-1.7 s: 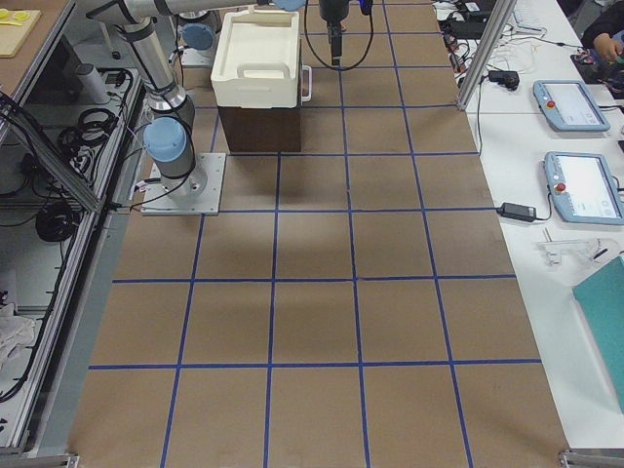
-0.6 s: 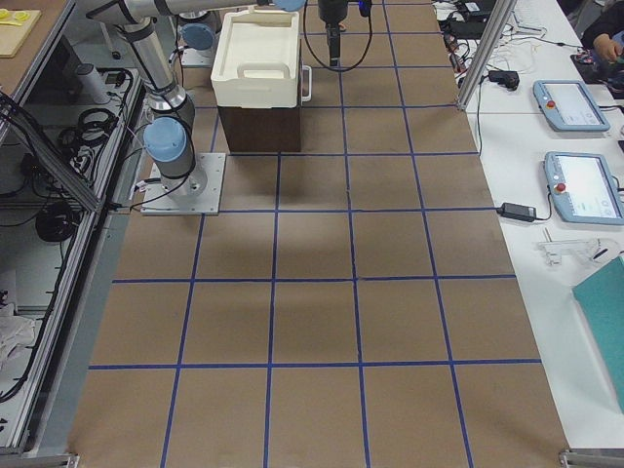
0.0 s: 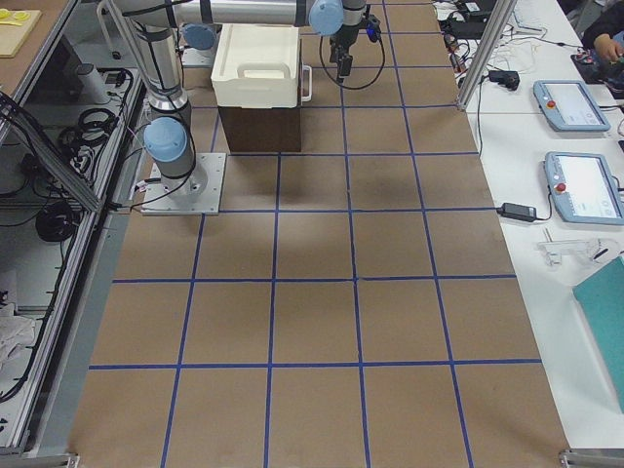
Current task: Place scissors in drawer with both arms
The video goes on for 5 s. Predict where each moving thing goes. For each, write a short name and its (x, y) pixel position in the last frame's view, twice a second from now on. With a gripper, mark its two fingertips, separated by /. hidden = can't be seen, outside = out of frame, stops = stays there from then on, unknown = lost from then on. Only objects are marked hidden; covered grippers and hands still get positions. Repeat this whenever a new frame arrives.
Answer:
wooden drawer with white handle: (279, 91) (279, 91) (279, 91) (279, 91) (279, 91) (279, 91) (279, 91) (285, 91) (294, 91) (304, 91) (314, 91)
robot's left gripper: outside outside outside outside outside/(333, 1) (356, 3)/(337, 5) (349, 13)/(331, 11) (348, 19)/(331, 16) (345, 22)/(330, 19) (341, 22)/(334, 20) (342, 20)/(335, 19)
robot's right gripper: (334, 63)/(339, 82) (327, 65)/(343, 82) (323, 68)/(345, 80) (314, 75)/(337, 85) (310, 79)/(332, 89) (307, 83)/(329, 92) (306, 86)/(327, 95) (313, 91)/(328, 96) (326, 94)/(339, 97) (335, 92)/(348, 94) (345, 91)/(358, 92)

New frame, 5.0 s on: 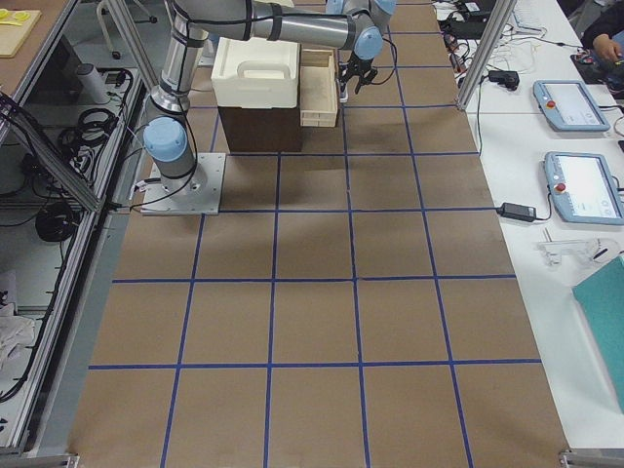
wooden drawer with white handle: (313, 91) (319, 91) (325, 91) stops
orange-handled scissors: hidden hidden hidden hidden hidden hidden (342, 32) (338, 42) (331, 57) (326, 70) (323, 81)
robot's left gripper: (342, 21)/(335, 19) (343, 19)/(337, 18) (347, 15)/(341, 14) (352, 7)/(346, 6) outside (356, 3)/(349, 3) (352, 21)/(344, 20) (345, 38)/(336, 37) (337, 54)/(329, 53) (331, 68)/(323, 66) (328, 78)/(320, 76)
robot's right gripper: (344, 91)/(357, 93) (353, 91)/(366, 92) (360, 90)/(373, 91) (363, 91)/(376, 91) (361, 76)/(386, 77) (346, 56)/(373, 61) (319, 49)/(341, 61) (312, 47)/(326, 64) (312, 46)/(323, 64) stops

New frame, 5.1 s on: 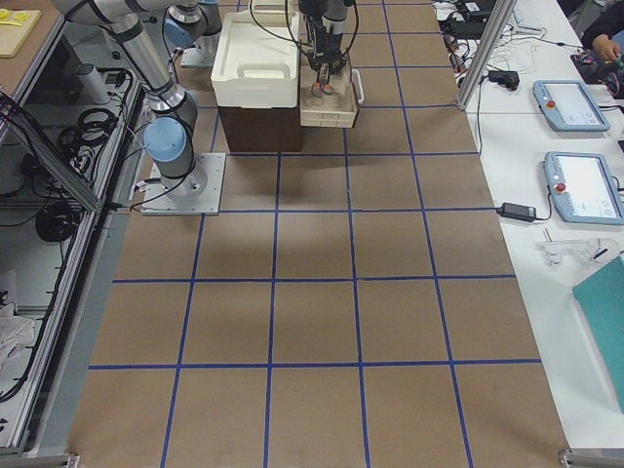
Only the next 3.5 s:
robot's left gripper: (328, 80)/(320, 78) (328, 88)/(320, 86) (327, 89)/(317, 88) (341, 73)/(320, 72) (354, 37)/(334, 38) outside/(338, 5) outside outside

